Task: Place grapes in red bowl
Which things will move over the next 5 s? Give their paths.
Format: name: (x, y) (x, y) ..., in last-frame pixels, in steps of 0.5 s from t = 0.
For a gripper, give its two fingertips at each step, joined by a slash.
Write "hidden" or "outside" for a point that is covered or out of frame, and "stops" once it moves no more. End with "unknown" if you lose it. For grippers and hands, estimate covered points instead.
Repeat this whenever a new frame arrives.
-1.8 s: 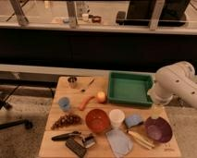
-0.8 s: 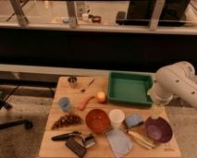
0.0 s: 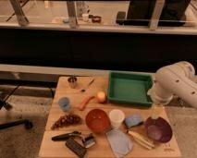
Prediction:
robot's right gripper: (154, 115)/(148, 93) (154, 115)/(148, 93) (154, 115)/(148, 93) (154, 115)/(148, 93) (153, 114)/(145, 91) (147, 116)/(136, 93) (141, 118)/(127, 95) (133, 119)/(119, 97) (123, 119)/(108, 99) (115, 119)/(100, 99) (111, 117)/(96, 98)

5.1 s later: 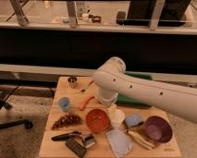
robot's right gripper: (111, 117)/(96, 98) (108, 117)/(94, 99) (106, 119)/(92, 100) (101, 120)/(87, 102) (96, 121)/(83, 104) (93, 123)/(79, 105) (90, 125)/(76, 108) (88, 127)/(73, 110) (82, 131)/(67, 114) (81, 130)/(65, 113) (80, 125)/(66, 107)

